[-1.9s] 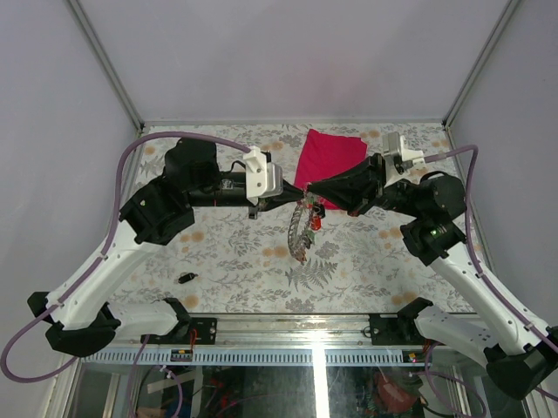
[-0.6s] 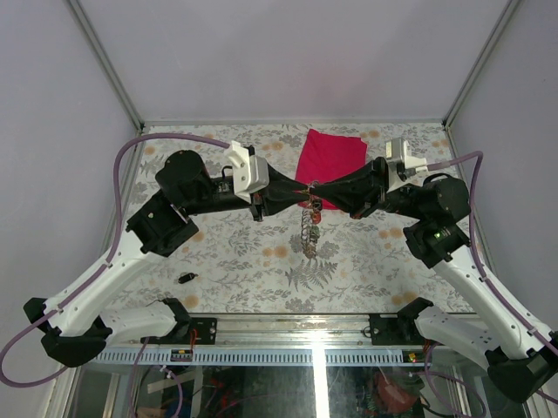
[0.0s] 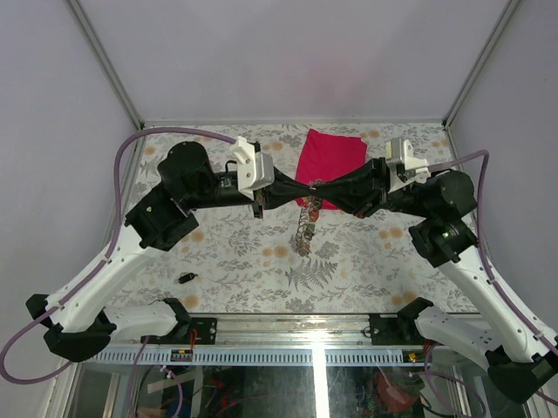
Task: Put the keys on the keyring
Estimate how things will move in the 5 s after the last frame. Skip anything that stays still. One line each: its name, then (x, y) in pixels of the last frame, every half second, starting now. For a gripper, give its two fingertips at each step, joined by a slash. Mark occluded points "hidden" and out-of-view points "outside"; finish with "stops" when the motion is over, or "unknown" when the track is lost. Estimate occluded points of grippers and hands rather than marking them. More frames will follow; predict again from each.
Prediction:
large metal keyring with colored keys: (308, 218) (304, 223) (300, 229) (300, 230) (298, 228) (298, 230) (300, 232) (302, 230) (304, 229) (306, 219) (305, 217)
robot's left gripper: (312, 190)/(312, 191) (304, 199)/(304, 200) (299, 204)/(299, 205) (298, 204)/(299, 205) (297, 205)/(297, 206) (297, 203)/(297, 206) (294, 198)/(295, 207) (297, 200)/(298, 208) (299, 202)/(299, 203) (303, 201)/(303, 202) (307, 197)/(307, 198)
robot's right gripper: (312, 190)/(313, 187) (316, 195)/(317, 185) (306, 205)/(306, 195) (298, 207)/(298, 199) (298, 208)/(298, 201) (299, 205)/(299, 205) (303, 205)/(303, 205) (304, 200)/(304, 200) (306, 198)/(306, 198) (306, 186)/(306, 186) (307, 182)/(307, 182)

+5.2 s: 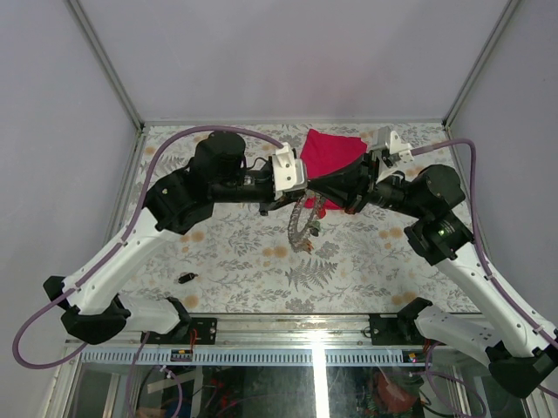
large metal keyring with colored keys: (304, 219) (306, 215) (308, 212) (314, 217) (312, 219) (314, 214) (312, 224) (294, 224) (294, 230) (296, 229) (302, 224)
robot's left gripper: (307, 192)/(307, 197) (294, 176)/(298, 190) (303, 178)/(306, 191) (305, 177)/(308, 190) (311, 181)/(312, 188) (314, 188)/(314, 188) (310, 194)/(311, 195) (300, 201)/(300, 202) stops
robot's right gripper: (307, 182)/(307, 182) (312, 178)/(312, 178) (312, 180)/(312, 180) (312, 180)/(312, 180) (311, 182)/(311, 182) (312, 184)/(312, 184) (318, 193)/(319, 183) (310, 203)/(311, 194) (302, 205)/(302, 196) (300, 204)/(300, 198) (300, 200)/(300, 200)

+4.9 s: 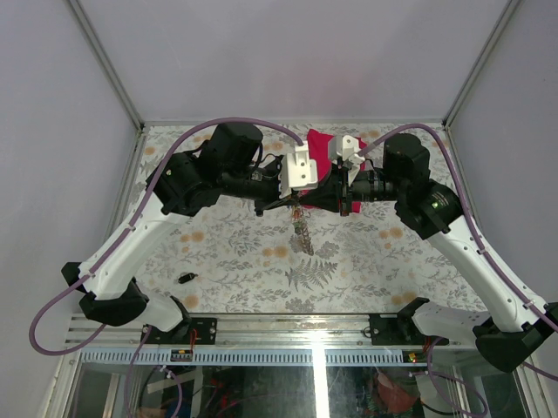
large metal keyring with colored keys: (301, 223) (309, 229) (308, 229) (310, 211) (309, 212) (307, 214) (311, 212) (309, 216) (308, 216) (312, 210) (316, 206)
robot's left gripper: (298, 201)/(298, 202) (295, 196)/(296, 205) (298, 197)/(298, 207) (286, 180)/(291, 198) (300, 185)/(303, 194) (306, 193)/(306, 193) (308, 193)/(308, 194) (312, 195)/(313, 196) (299, 176)/(305, 190) (297, 171)/(309, 195) (303, 169)/(317, 198)
robot's right gripper: (300, 201)/(300, 201) (303, 201)/(303, 201) (306, 198)/(306, 198) (311, 186)/(311, 186) (311, 183)/(311, 183) (312, 182)/(312, 182) (313, 183)/(313, 183) (314, 184)/(314, 184) (316, 180)/(316, 180) (319, 173)/(319, 173) (320, 169)/(320, 169)

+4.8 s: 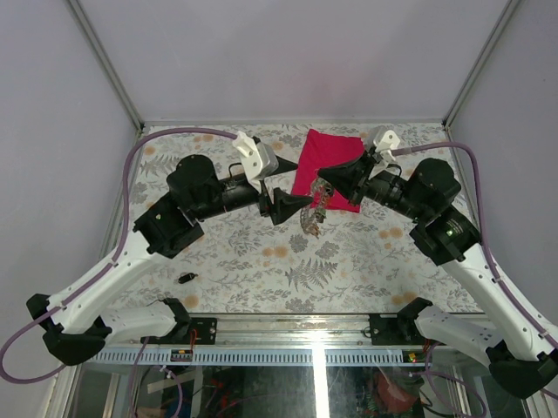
large metal keyring with colored keys: (316, 206) (317, 205) (318, 199) (316, 194) (314, 195) (306, 209) (302, 208) (301, 203) stops
robot's left gripper: (301, 169)/(315, 198) (310, 173)/(323, 199) (312, 182)/(321, 200) (315, 189)/(319, 197) (314, 191)/(316, 194) (311, 199)/(313, 202) (308, 194)/(310, 197) (307, 187)/(309, 190) stops
robot's right gripper: (319, 170)/(319, 170) (321, 167)/(321, 167) (323, 163)/(323, 163) (324, 161)/(324, 161) (325, 161)/(325, 161) (339, 154)/(348, 147) (329, 182)/(335, 173) (317, 189)/(322, 180) (312, 194)/(316, 182) (311, 187)/(313, 182) (315, 179)/(315, 179)

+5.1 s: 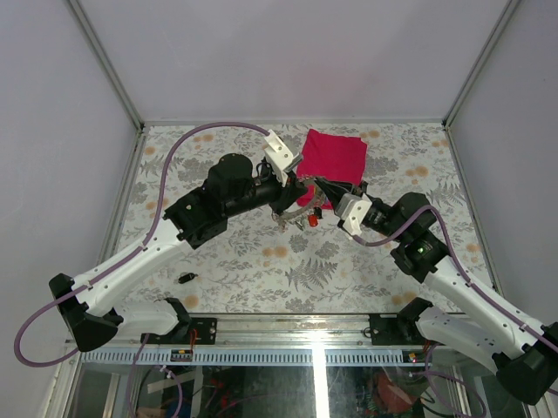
large metal keyring with colored keys: (299, 200) (302, 195) (314, 188) (306, 191) (311, 193) (307, 214) (309, 228) (310, 224) (309, 228) (307, 221) (304, 214)
robot's left gripper: (307, 187)/(309, 190) (308, 183)/(310, 185) (306, 176)/(313, 186) (294, 173)/(301, 186) (286, 169)/(291, 179) (301, 179)/(304, 190) (310, 179)/(313, 190) (318, 185)/(319, 191) (321, 189)/(321, 190) (315, 193)/(315, 194) (309, 191)/(309, 192)
robot's right gripper: (316, 179)/(316, 179) (319, 172)/(319, 172) (321, 163)/(321, 163) (315, 166)/(315, 166) (317, 169)/(317, 169) (317, 182)/(317, 182) (319, 188)/(319, 188) (320, 189)/(320, 189) (321, 190)/(321, 190) (328, 194)/(330, 181) (320, 194)/(323, 180)

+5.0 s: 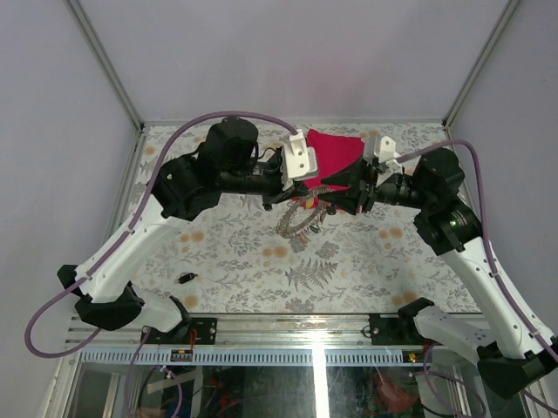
large metal keyring with colored keys: (303, 213) (293, 223) (295, 221) (295, 218) (291, 227) (298, 221) (296, 201) (297, 201) (299, 201) (302, 198) (309, 203)
robot's left gripper: (309, 191)/(309, 192) (308, 197)/(308, 198) (307, 197)/(307, 198) (306, 196)/(306, 197) (305, 194)/(306, 199) (291, 167)/(294, 177) (287, 155)/(289, 166) (294, 164)/(295, 175) (305, 173)/(305, 184) (300, 162)/(302, 176) (297, 152)/(308, 182)
robot's right gripper: (319, 195)/(321, 182) (313, 199)/(314, 189) (307, 202)/(307, 192) (306, 199)/(306, 199) (306, 200)/(306, 200) (309, 193)/(309, 193) (317, 177)/(317, 177) (318, 176)/(318, 176) (317, 174)/(317, 174) (314, 171)/(314, 171) (322, 169)/(322, 169)

